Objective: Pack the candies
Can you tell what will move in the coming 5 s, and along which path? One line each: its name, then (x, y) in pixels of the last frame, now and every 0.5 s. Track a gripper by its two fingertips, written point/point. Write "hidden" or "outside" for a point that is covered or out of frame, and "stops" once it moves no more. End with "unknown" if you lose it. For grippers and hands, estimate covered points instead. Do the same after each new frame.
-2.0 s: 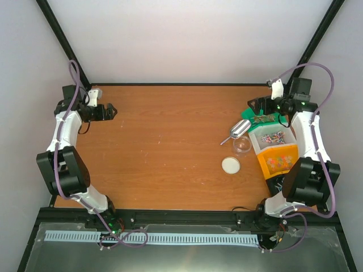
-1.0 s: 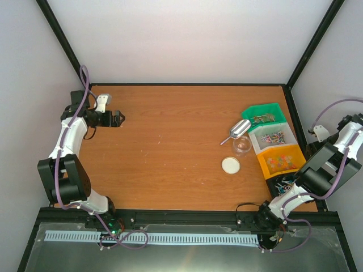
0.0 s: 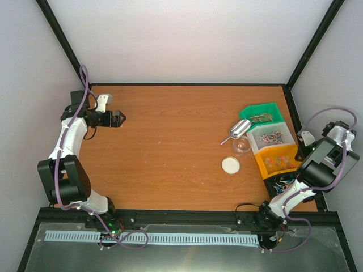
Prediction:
row of four joined candy bins: (273, 150) (262, 148) (247, 145) (224, 141) (202, 141) (196, 142) (193, 143) stops
metal scoop: (238, 131) (227, 128) (212, 128) (188, 132) (167, 140) (161, 142) (158, 143) (159, 143) (158, 142) stops
clear round jar: (242, 146) (232, 146) (219, 149) (198, 153) (180, 159) (175, 162) stops
white round lid: (231, 165) (231, 166) (224, 168) (210, 171) (194, 176) (190, 178) stops
robot's left gripper: (109, 117)/(126, 118) (109, 119)/(126, 120) (107, 120)/(125, 120) (105, 120)/(123, 119) (105, 122)/(123, 122) (107, 125)/(125, 126) (104, 127)/(122, 125) (96, 128)/(115, 123) (94, 128)/(114, 124) (95, 127)/(115, 123) (95, 124)/(115, 120)
robot's right gripper: (296, 159)/(298, 159) (285, 155)/(287, 154) (269, 148)/(270, 148) (243, 142)/(245, 141) (214, 140)/(215, 139) (206, 141)/(219, 132) (175, 132)/(183, 113) (156, 143)/(159, 128) (154, 134)/(155, 129) (150, 130)/(150, 129) (145, 125)/(149, 118)

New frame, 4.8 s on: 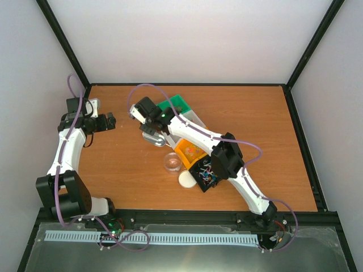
metal scoop: (157, 140) (157, 140) (157, 140) (161, 116) (167, 88) (195, 95) (199, 104) (198, 105) (197, 109) (191, 121) (186, 139)
robot's left gripper: (95, 124)/(115, 120) (95, 124)/(115, 120) (95, 123)/(115, 120) (95, 121)/(115, 118) (101, 99)/(122, 103) (154, 91)/(169, 104) (185, 104)/(193, 117) (187, 107)/(191, 115) (189, 109)/(190, 111) (180, 116)/(181, 118) (175, 139)/(176, 141)
robot's right gripper: (146, 123)/(147, 120) (149, 130)/(153, 123) (154, 133)/(155, 131) (149, 123)/(150, 122) (170, 82)/(170, 82) (205, 94)/(206, 95) (208, 104)/(208, 104) (206, 106)/(206, 106) (203, 107)/(204, 110) (204, 96)/(219, 106) (211, 127)/(227, 121)

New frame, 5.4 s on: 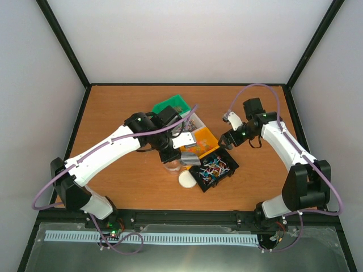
row of four joined candy bins: (193, 143) (193, 143) (194, 143) (200, 141) (207, 136) (210, 136) (212, 139) (213, 141) stops
metal scoop: (187, 159) (185, 157) (184, 154) (183, 152) (184, 152) (186, 153) (189, 156) (197, 165) (202, 171) (208, 175) (214, 175)
robot's left gripper: (179, 156)/(179, 158) (178, 154)/(178, 156) (175, 151)/(176, 152) (174, 150)/(175, 152) (175, 150)/(176, 152) (174, 149)/(175, 151) (180, 153)/(181, 155) (192, 162)/(192, 165) (197, 164)/(197, 166) (201, 171)/(201, 173) (209, 175)/(210, 176)
robot's right gripper: (219, 144)/(232, 136) (206, 134)/(216, 128) (204, 136)/(208, 133) (209, 134)/(210, 133) (218, 132)/(218, 132) (219, 133)/(220, 134) (224, 136)/(226, 136) (224, 138)/(225, 138) stops

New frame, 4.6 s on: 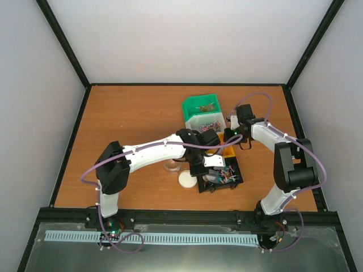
metal scoop: (210, 176) (215, 175) (216, 173) (217, 172) (214, 171) (213, 170) (205, 165) (185, 155) (167, 158) (160, 164) (159, 165)
robot's left gripper: (203, 173)/(204, 175) (208, 175)/(209, 177) (208, 174)/(208, 176) (204, 173)/(205, 175) (201, 172)/(201, 174) (199, 173)/(199, 175) (192, 164)/(193, 166) (171, 159)/(172, 161) (152, 164)/(152, 166) (146, 168)/(146, 170) (145, 168)/(145, 170)

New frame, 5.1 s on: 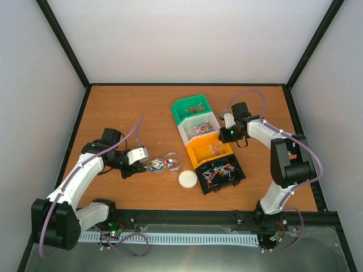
metal scoop: (158, 165) (157, 163) (154, 160) (155, 159) (156, 159) (155, 160) (155, 159) (155, 154) (164, 131) (168, 113) (165, 112)
robot's left gripper: (144, 168)/(145, 170) (144, 166)/(144, 168) (142, 162)/(142, 164) (143, 162)/(143, 164) (143, 159)/(143, 161) (144, 160)/(144, 162) (143, 159)/(143, 160) (143, 154)/(144, 156) (154, 131)/(155, 132) (158, 113)/(159, 114) (155, 112)/(156, 113)
robot's right gripper: (220, 139)/(221, 138) (218, 141)/(226, 139) (214, 140)/(229, 136) (215, 137)/(232, 134) (217, 135)/(233, 133) (218, 135)/(234, 133) (217, 136)/(234, 133) (217, 135)/(233, 132) (214, 126)/(228, 123) (208, 124)/(218, 120) (206, 126)/(213, 122)

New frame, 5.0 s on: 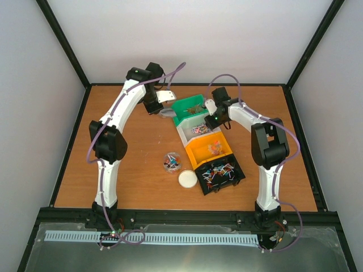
row of four joined candy bins: (206, 144) (202, 145) (198, 146) (197, 147) (200, 147) (205, 146) (206, 146) stops
metal scoop: (165, 112) (168, 113) (171, 115) (174, 116) (176, 117) (178, 117) (176, 117) (172, 115) (163, 131) (156, 151) (152, 162)
robot's left gripper: (155, 111)/(156, 113) (152, 114)/(152, 116) (155, 117)/(156, 118) (161, 118)/(161, 120) (167, 124)/(167, 125) (170, 125)/(170, 126) (165, 126)/(166, 127) (159, 125)/(160, 126) (149, 131)/(150, 132) (138, 156)/(138, 158) (135, 163)/(135, 165)
robot's right gripper: (207, 126)/(213, 122) (200, 127)/(206, 123) (197, 127)/(202, 123) (196, 126)/(200, 123) (197, 127)/(199, 125) (201, 124)/(202, 123) (202, 124)/(203, 123) (203, 123)/(204, 122) (206, 122)/(210, 120) (206, 117)/(216, 114) (214, 121)/(228, 118)

